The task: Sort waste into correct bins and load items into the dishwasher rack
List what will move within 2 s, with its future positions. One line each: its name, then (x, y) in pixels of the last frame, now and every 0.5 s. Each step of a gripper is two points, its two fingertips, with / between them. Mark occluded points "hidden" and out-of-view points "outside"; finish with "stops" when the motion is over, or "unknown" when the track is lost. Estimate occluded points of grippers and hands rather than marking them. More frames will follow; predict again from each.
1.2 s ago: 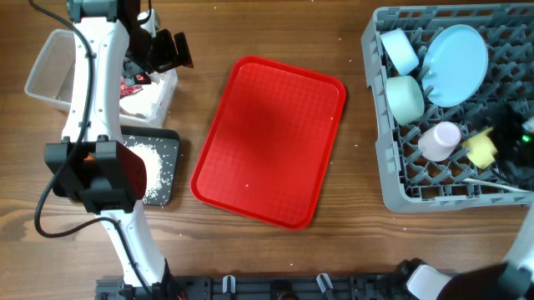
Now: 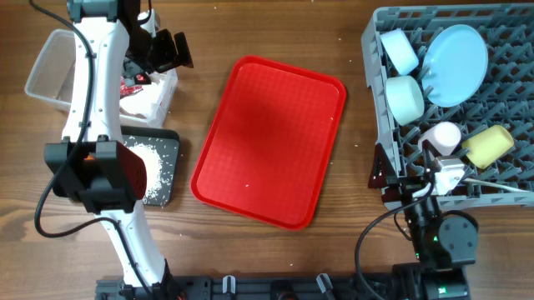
robot's left gripper: (154, 80)/(192, 66) (154, 80)/(193, 66) (197, 4)/(245, 10) (139, 112)/(185, 118) (147, 158)/(191, 163)
robot's right gripper: (378, 145)/(422, 141) (372, 155)/(414, 152) stops

